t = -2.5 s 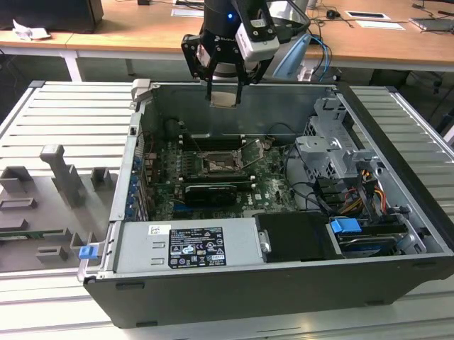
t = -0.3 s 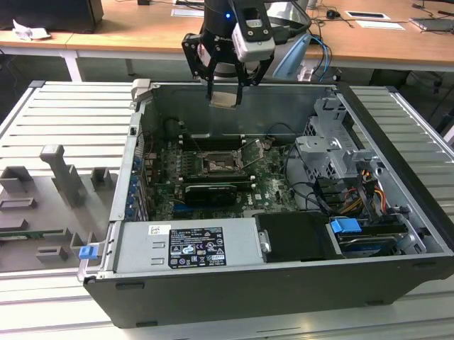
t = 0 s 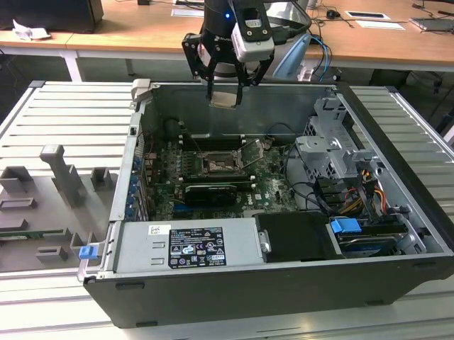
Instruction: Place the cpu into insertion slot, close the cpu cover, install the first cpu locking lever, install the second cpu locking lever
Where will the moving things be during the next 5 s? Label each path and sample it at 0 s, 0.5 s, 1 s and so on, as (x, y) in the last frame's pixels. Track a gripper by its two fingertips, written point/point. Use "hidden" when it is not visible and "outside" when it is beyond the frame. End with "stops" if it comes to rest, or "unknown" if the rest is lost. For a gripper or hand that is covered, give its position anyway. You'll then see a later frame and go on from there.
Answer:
gripper: (237, 105)/(212, 101) (237, 106)/(213, 101) (237, 107)/(213, 101) (237, 108)/(213, 103) (237, 110)/(213, 105) (237, 111)/(214, 105) (237, 111)/(214, 105) (237, 112)/(214, 105) stops

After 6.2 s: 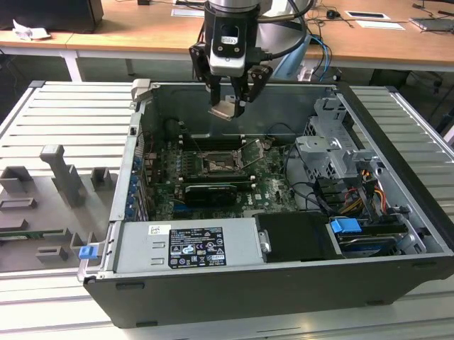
silver CPU chip: (226, 110) (226, 111) (226, 112) (226, 113) (226, 114) (226, 115) (226, 117) (226, 118) (226, 119) stops
gripper: (237, 118)/(217, 108) (237, 119)/(218, 109) (237, 120)/(218, 110) (237, 122)/(219, 111) (237, 123)/(220, 112) (236, 124)/(221, 112) (236, 127)/(222, 114) (236, 128)/(223, 115) (235, 129)/(223, 115) (235, 130)/(224, 117) (234, 133)/(225, 119)

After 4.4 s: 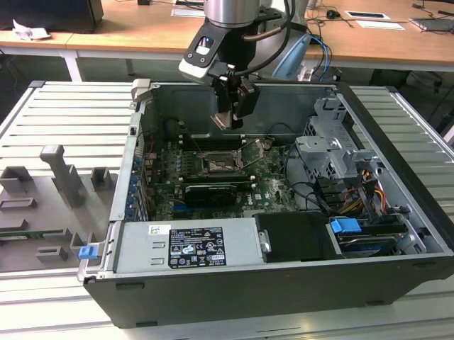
silver CPU chip: (226, 120) (226, 122) (226, 123) (226, 125) (226, 126) (226, 128) (226, 129) (226, 131) (226, 133) (226, 136) (226, 139)
gripper: (235, 130)/(224, 116) (234, 132)/(224, 118) (234, 134)/(225, 119) (234, 135)/(226, 120) (233, 137)/(227, 122) (232, 140)/(227, 125) (231, 141)/(226, 126) (231, 142)/(226, 127) (231, 143)/(226, 128) (231, 147)/(226, 132) (230, 150)/(227, 135)

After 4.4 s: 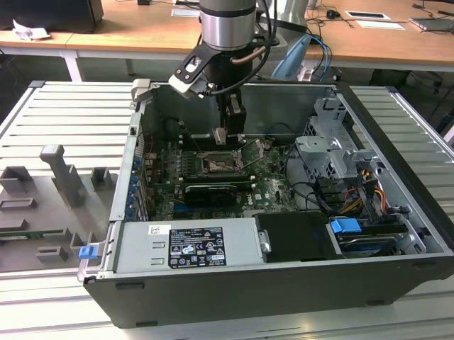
silver CPU chip: (226, 135) (226, 138) (225, 142) (223, 146) (223, 148) (223, 150) (222, 155) (222, 157) stops
gripper: (231, 146)/(226, 132) (230, 149)/(227, 135) (229, 153)/(228, 138) (225, 157)/(225, 142) (225, 158)/(224, 144) (224, 161)/(223, 147) (223, 164)/(222, 150) (223, 167)/(222, 153) stops

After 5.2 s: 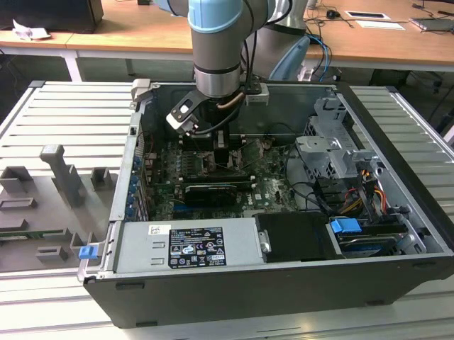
gripper: (222, 171)/(221, 156) (222, 171)/(221, 158) (222, 172)/(221, 158) (222, 173)/(221, 156) (222, 172)/(221, 155) (222, 169)/(221, 153) (222, 165)/(222, 159) (222, 161)/(222, 161) (222, 160)/(222, 160) (222, 159)/(222, 159) (226, 159)/(226, 158)

